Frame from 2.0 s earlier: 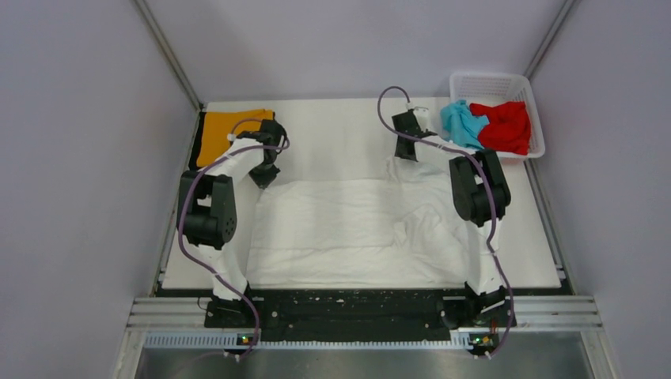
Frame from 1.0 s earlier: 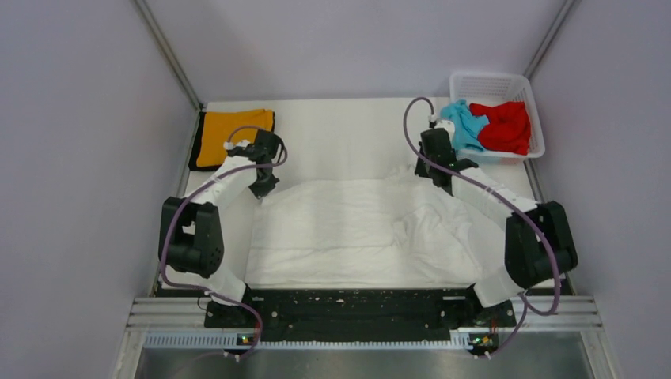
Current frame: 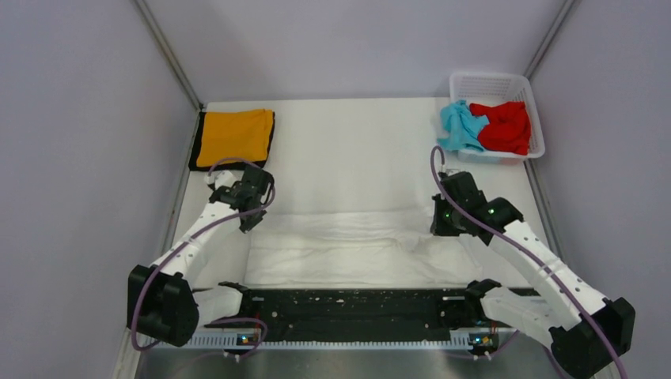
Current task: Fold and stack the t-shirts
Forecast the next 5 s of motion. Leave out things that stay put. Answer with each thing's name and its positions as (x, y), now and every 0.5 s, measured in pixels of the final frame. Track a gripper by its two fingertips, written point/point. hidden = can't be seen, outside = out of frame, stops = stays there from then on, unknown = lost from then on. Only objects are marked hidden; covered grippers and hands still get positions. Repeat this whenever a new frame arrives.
white t-shirt: (362, 250) (362, 250) (362, 250) (362, 250) (360, 246) (348, 220) (353, 192) (356, 183) stops
robot's left gripper: (249, 223)/(249, 223) (234, 239)/(254, 222) (265, 226)/(289, 208) (266, 230)/(290, 213) (274, 241)/(298, 224) (282, 240)/(304, 221) (325, 240)/(348, 222) (343, 221)/(369, 205) (285, 245)/(309, 232) (293, 257)/(308, 251) (306, 253)/(306, 253)
robot's right gripper: (433, 229)/(433, 229) (418, 253)/(445, 255) (392, 231)/(420, 232) (405, 270)/(434, 271) (404, 232)/(432, 239) (375, 161)/(399, 169) (349, 117)/(368, 123) (338, 108)/(360, 111) (374, 159)/(403, 161) (362, 247)/(389, 250) (357, 268)/(381, 270)

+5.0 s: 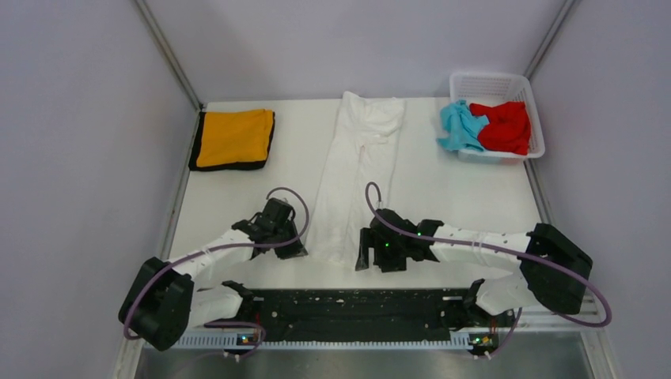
white t-shirt: (356, 183) (358, 184) (359, 189) (361, 193) (365, 174) (366, 165) stops
robot's left gripper: (306, 253)/(306, 253) (309, 258)/(309, 258) (310, 265)/(310, 265) (317, 256)/(317, 256) (334, 191)/(334, 191) (335, 164)/(335, 164) (336, 157)/(336, 157) (323, 155)/(345, 148) (307, 190)/(333, 181) (316, 207)/(329, 202) (328, 205)/(328, 205)
robot's right gripper: (357, 267)/(381, 269) (367, 264)/(382, 266) (376, 277)/(377, 277) (372, 272)/(373, 272) (378, 216)/(378, 216) (389, 187)/(390, 187) (392, 176)/(392, 176) (379, 164)/(402, 170) (386, 194)/(411, 201) (383, 211)/(407, 220) (384, 212)/(401, 219)

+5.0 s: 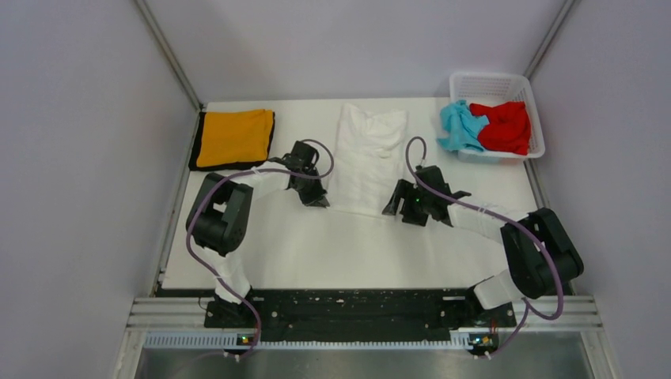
white t-shirt: (368, 160) (368, 161) (359, 202) (359, 197) (361, 188) (362, 185) (362, 178) (363, 175) (361, 180) (347, 209) (347, 216)
robot's left gripper: (328, 205)/(328, 205) (328, 207)/(328, 207) (315, 251)/(315, 251) (310, 225)/(310, 225) (320, 167)/(320, 167) (328, 152)/(328, 152) (325, 147)/(339, 141) (327, 157)/(350, 146) (333, 192)/(355, 181) (319, 227)/(342, 218) (294, 216)/(321, 208)
robot's right gripper: (384, 212)/(401, 219) (387, 218)/(388, 218) (389, 258)/(389, 258) (394, 221)/(394, 221) (404, 178)/(404, 178) (403, 166)/(403, 166) (397, 153)/(410, 160) (385, 152)/(405, 160) (364, 192)/(381, 202) (360, 231)/(379, 236) (373, 210)/(396, 214)

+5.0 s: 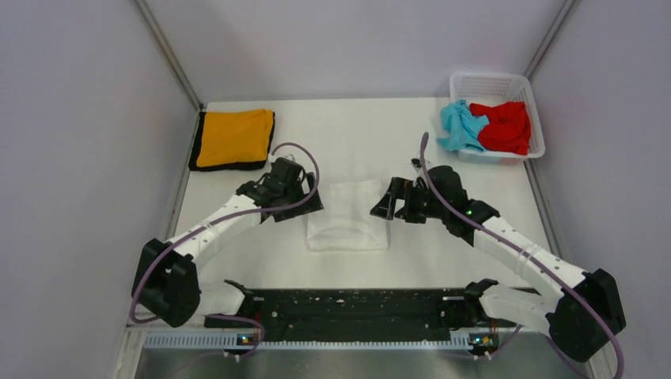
white t-shirt: (347, 216) (347, 216) (344, 200) (313, 163) (272, 130) (260, 114) (252, 108) (242, 121) (232, 129) stops
robot's left gripper: (294, 215)/(322, 207) (302, 221)/(323, 216) (325, 199)/(325, 199) (291, 148)/(291, 148) (256, 112)/(256, 112) (249, 94)/(249, 94) (245, 84)/(245, 84) (222, 101)/(222, 101) (206, 123)/(207, 123) (195, 124)/(221, 118) (241, 145)/(270, 135)
robot's right gripper: (372, 211)/(395, 213) (387, 220)/(412, 224) (400, 217)/(428, 220) (415, 205)/(445, 208) (420, 199)/(451, 204) (418, 198)/(449, 202) (417, 196)/(448, 199) (419, 198)/(451, 201) (423, 200)/(455, 203) (424, 199)/(456, 203) (438, 192)/(468, 203)

